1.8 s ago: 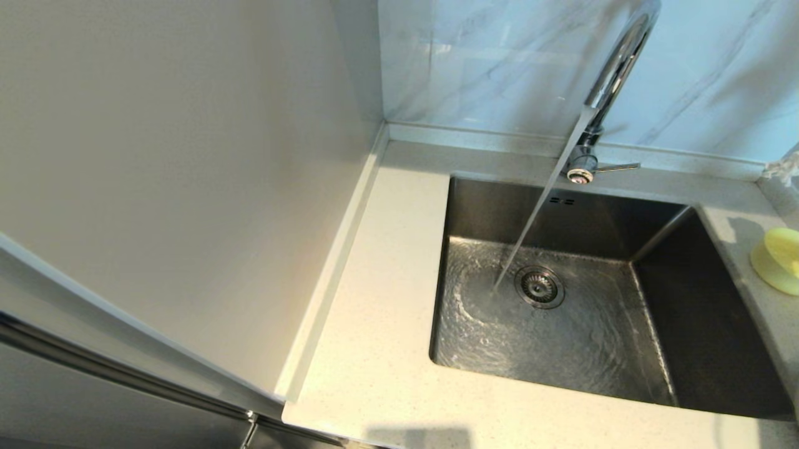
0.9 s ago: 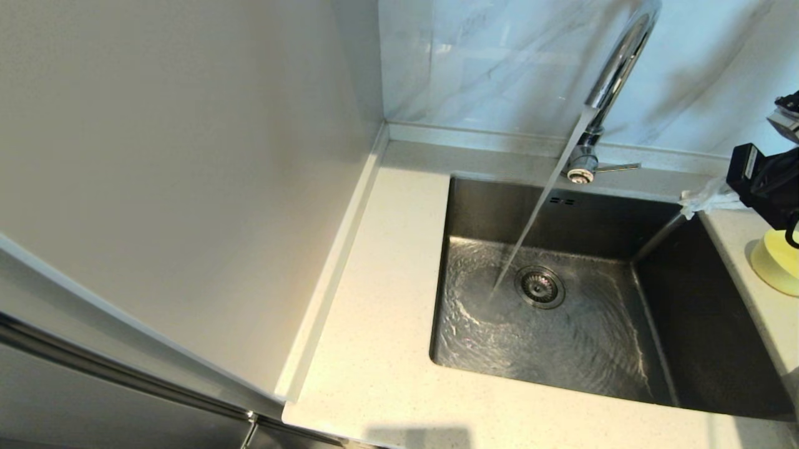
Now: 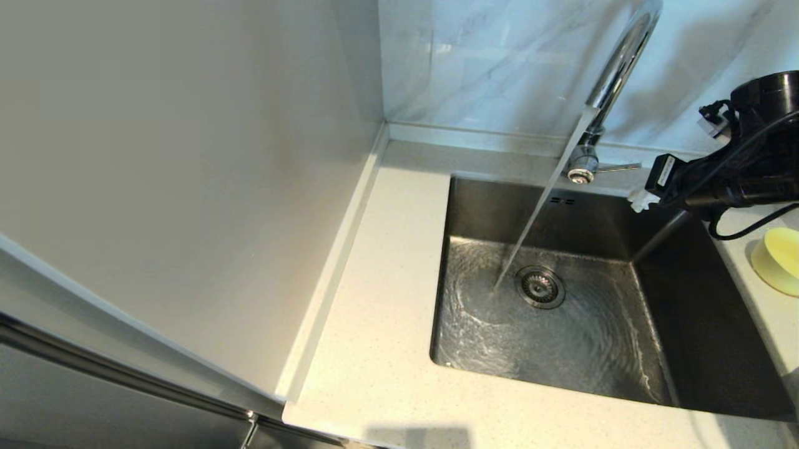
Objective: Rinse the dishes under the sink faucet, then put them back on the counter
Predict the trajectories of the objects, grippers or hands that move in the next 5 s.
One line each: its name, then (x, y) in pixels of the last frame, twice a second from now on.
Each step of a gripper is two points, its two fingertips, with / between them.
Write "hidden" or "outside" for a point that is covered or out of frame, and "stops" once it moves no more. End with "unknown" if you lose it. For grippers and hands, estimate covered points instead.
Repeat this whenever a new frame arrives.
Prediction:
robot's right gripper: (636, 201)/(637, 201) (627, 195)/(628, 195) (627, 185)/(628, 186) (625, 190)/(627, 190) (623, 180)/(624, 181) (627, 171)/(628, 171) (630, 165)/(631, 166) (634, 154)/(635, 154) (636, 162)/(637, 163) (681, 216)/(682, 216) (726, 255)/(728, 255)

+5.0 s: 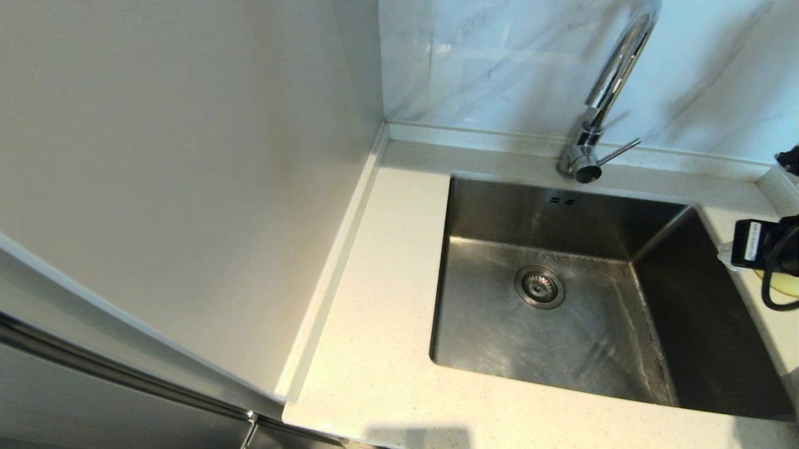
robot's right gripper: (726, 255)/(728, 255) (784, 309)/(786, 309) outside outside outside outside outside outside outside outside outside

